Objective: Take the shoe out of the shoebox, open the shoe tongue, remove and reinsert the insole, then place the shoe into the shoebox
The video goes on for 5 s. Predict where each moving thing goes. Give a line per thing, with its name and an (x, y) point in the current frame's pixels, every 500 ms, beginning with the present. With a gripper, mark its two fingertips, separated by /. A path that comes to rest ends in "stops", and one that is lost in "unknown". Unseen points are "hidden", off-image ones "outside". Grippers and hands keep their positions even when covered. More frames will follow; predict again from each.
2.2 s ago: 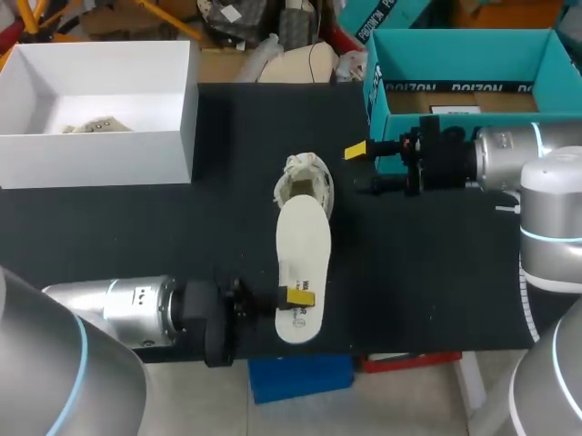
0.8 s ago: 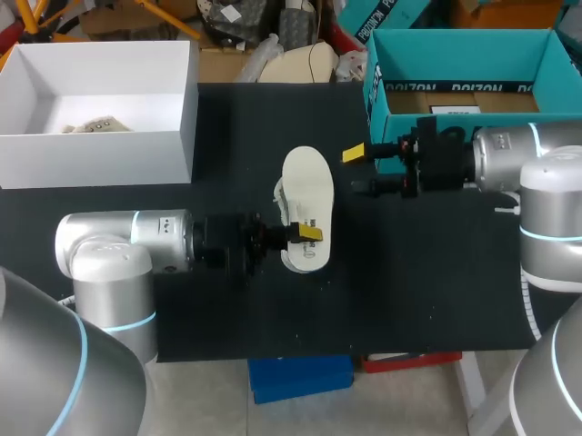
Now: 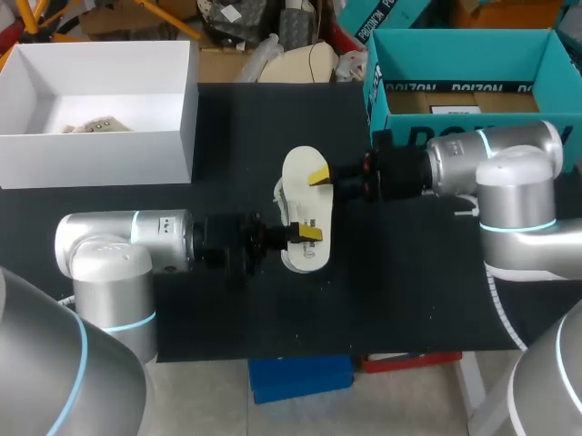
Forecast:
robot's left gripper: (321, 237)/(321, 239) (321, 237)/(321, 239) (316, 227)/(313, 235) (297, 224)/(275, 236) (295, 236)/(262, 233) (306, 237)/(269, 235) (313, 221)/(270, 237) (321, 229)/(272, 244) (328, 228)/(274, 238) (330, 227)/(276, 233) (332, 206)/(278, 215)

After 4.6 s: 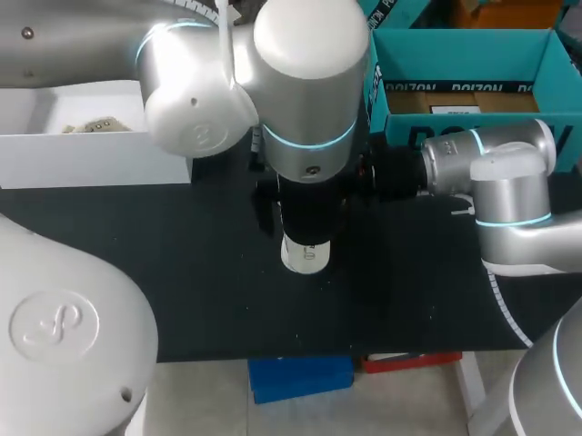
robot's left gripper: (333, 226)/(279, 232) (331, 198)/(278, 208) (322, 148)/(272, 160) (324, 125)/(275, 137) (318, 150)/(268, 155) (319, 199)/(266, 201) (297, 212)/(247, 218) (277, 205)/(241, 222) (268, 199)/(241, 224) (260, 212)/(245, 240) (262, 215)/(254, 241)

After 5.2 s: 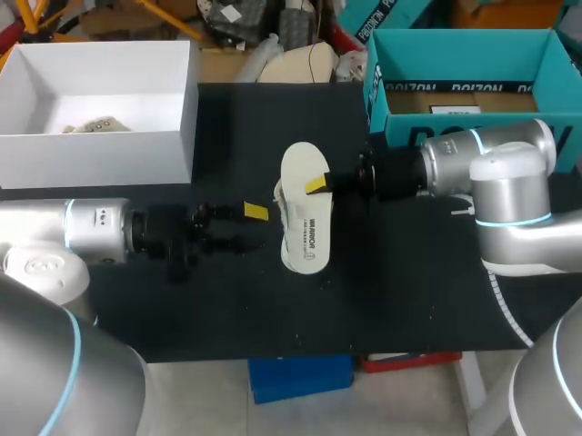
white insole: (306, 207) (306, 207) (306, 207) (308, 212) (295, 228) (276, 245) (278, 250) (277, 255) (275, 260) (281, 253) (291, 240)
robot's left gripper: (266, 217)/(264, 241) (291, 214)/(291, 224) (308, 211)/(308, 218) (317, 213)/(317, 215) (298, 247)/(297, 248) (283, 251)/(281, 252) (280, 261)/(278, 263) (284, 259)/(282, 262) (283, 261)/(281, 263) (287, 256)/(285, 258) (295, 237)/(293, 239)
robot's right gripper: (304, 191)/(305, 192) (304, 191)/(305, 192) (304, 191)/(305, 192) (305, 186)/(306, 190) (323, 197)/(334, 210) (335, 205)/(353, 217) (333, 225)/(356, 230) (352, 243)/(377, 243) (369, 251)/(395, 249) stops

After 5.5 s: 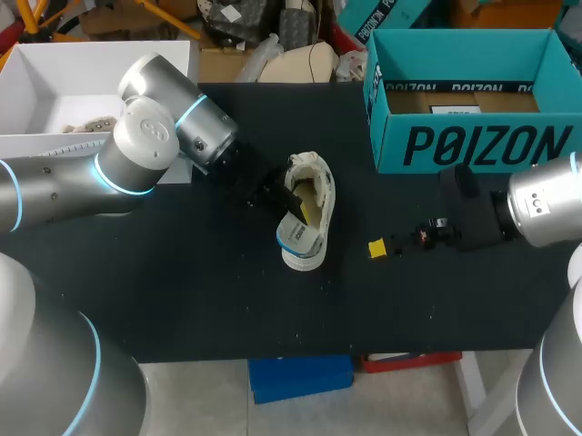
white insole: (301, 226) (303, 226) (303, 226) (304, 222) (306, 216) stops
robot's left gripper: (309, 223)/(307, 226) (315, 216)/(299, 230) (307, 233)/(291, 248) (296, 245)/(294, 247) (300, 229)/(298, 231) (305, 222)/(303, 224) (307, 234)/(305, 235) (317, 226)/(301, 231) (313, 223)/(292, 226) (299, 235)/(299, 235) (299, 250)/(299, 250)

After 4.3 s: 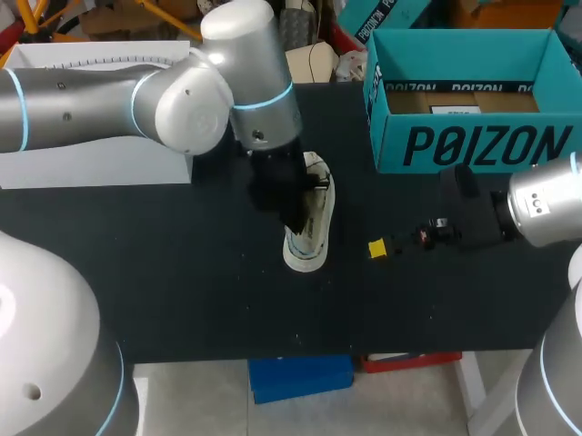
robot's left gripper: (304, 233)/(301, 233) (295, 247)/(295, 247) (314, 232)/(314, 232) (294, 167)/(294, 167) (303, 146)/(303, 146) (317, 169)/(317, 169) (308, 198)/(308, 198) (305, 204)/(305, 204) (299, 179)/(299, 179) (313, 200)/(313, 200) (305, 212)/(305, 212)

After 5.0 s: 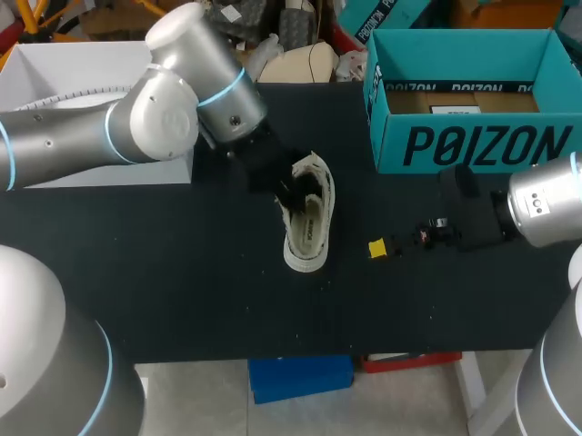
robot's left gripper: (305, 212)/(305, 212) (293, 191)/(293, 191) (276, 187)/(254, 198) (278, 183)/(235, 201) (278, 183)/(235, 201) (278, 183)/(234, 201) (278, 183)/(234, 201) (274, 178)/(228, 189) (275, 190)/(242, 193) (290, 194)/(258, 196) (293, 205)/(273, 206)

